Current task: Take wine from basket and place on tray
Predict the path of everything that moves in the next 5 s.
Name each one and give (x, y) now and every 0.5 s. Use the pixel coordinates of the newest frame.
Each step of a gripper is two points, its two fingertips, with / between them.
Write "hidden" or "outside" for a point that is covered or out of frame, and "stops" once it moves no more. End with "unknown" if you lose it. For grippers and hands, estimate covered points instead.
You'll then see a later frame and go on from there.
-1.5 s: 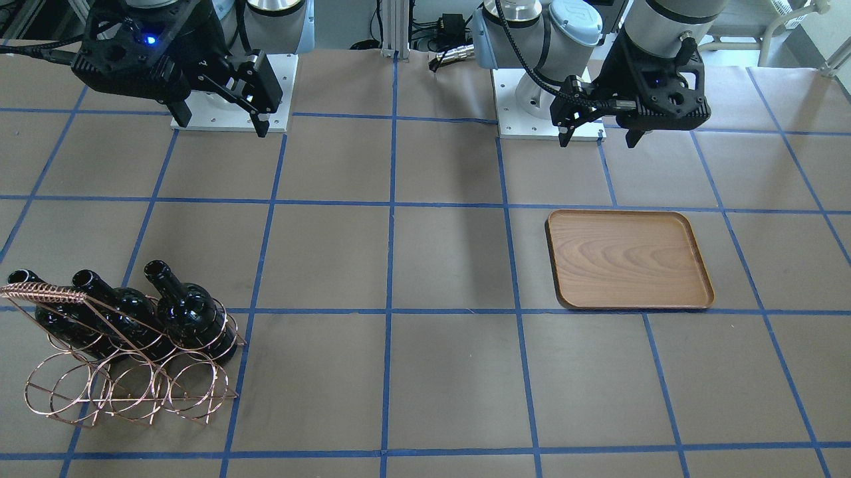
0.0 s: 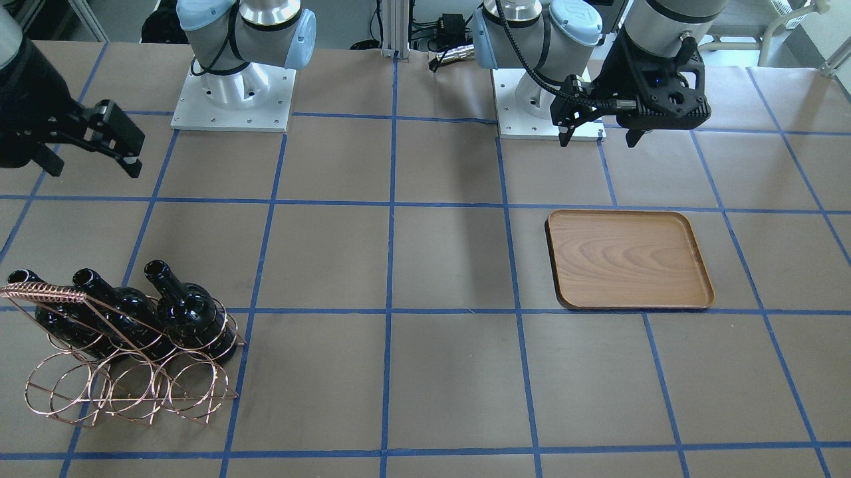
dark wine bottle: (128, 316) (128, 316) (128, 316) (128, 316) (128, 316) (118, 294) (107, 266) (142, 224) (282, 204) (378, 198) (397, 216)
robot's left gripper: (625, 144)/(564, 143) (626, 144)/(564, 143) (626, 143)/(564, 143) (626, 143)/(565, 143) (627, 143)/(566, 143) (627, 143)/(566, 143) (628, 143)/(567, 143) (628, 143)/(567, 143) (631, 143)/(569, 143) (649, 143)/(586, 144) (671, 143)/(609, 146)
robot's right gripper: (140, 163)/(66, 161) (125, 236)/(57, 233) (124, 260)/(61, 258) (123, 279)/(64, 277) (120, 285)/(76, 284) (112, 287)/(89, 286) (96, 261)/(71, 260) (99, 137)/(71, 133) (278, 104)/(254, 99) (406, 163)/(386, 159) (430, 193)/(411, 189)

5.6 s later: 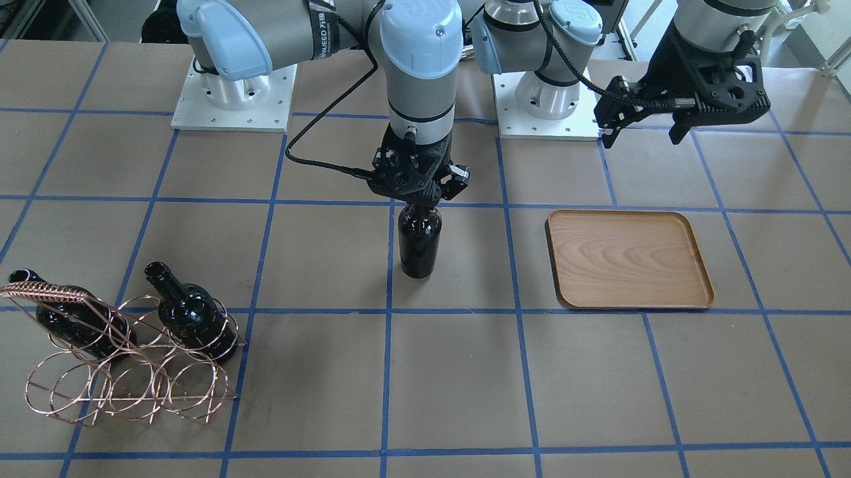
dark wine bottle: (419, 236) (419, 236) (419, 236) (419, 236) (419, 236) (419, 236) (419, 236) (419, 236) (419, 236) (433, 234) (449, 232)
robot's left gripper: (669, 141)/(607, 145) (670, 144)/(609, 148) (666, 147)/(605, 150) (613, 156)/(548, 154) (515, 160)/(453, 148) (462, 192)/(404, 176) (451, 217)/(400, 202) (445, 221)/(402, 207) (438, 214)/(402, 203) (425, 210)/(406, 204) (461, 205)/(441, 198)
robot's right gripper: (428, 203)/(410, 198) (434, 203)/(404, 196) (415, 203)/(355, 195) (259, 173)/(185, 174) (245, 148)/(173, 150) stops

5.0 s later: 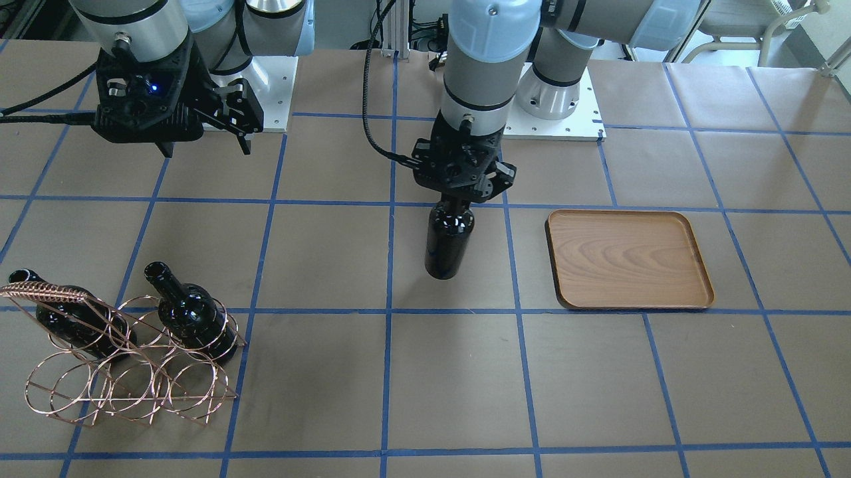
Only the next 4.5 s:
dark wine bottle: (449, 232) (534, 232) (619, 231) (661, 232) (658, 232) (654, 232) stops
robot's left gripper: (465, 205)/(444, 199) (587, 208)/(564, 203) (685, 205)/(664, 200) (704, 207)/(684, 202) (698, 211)/(679, 206) (694, 214)/(675, 208) (712, 211)/(672, 201) (727, 183)/(668, 175) (655, 166)/(593, 162) (603, 154)/(540, 150)

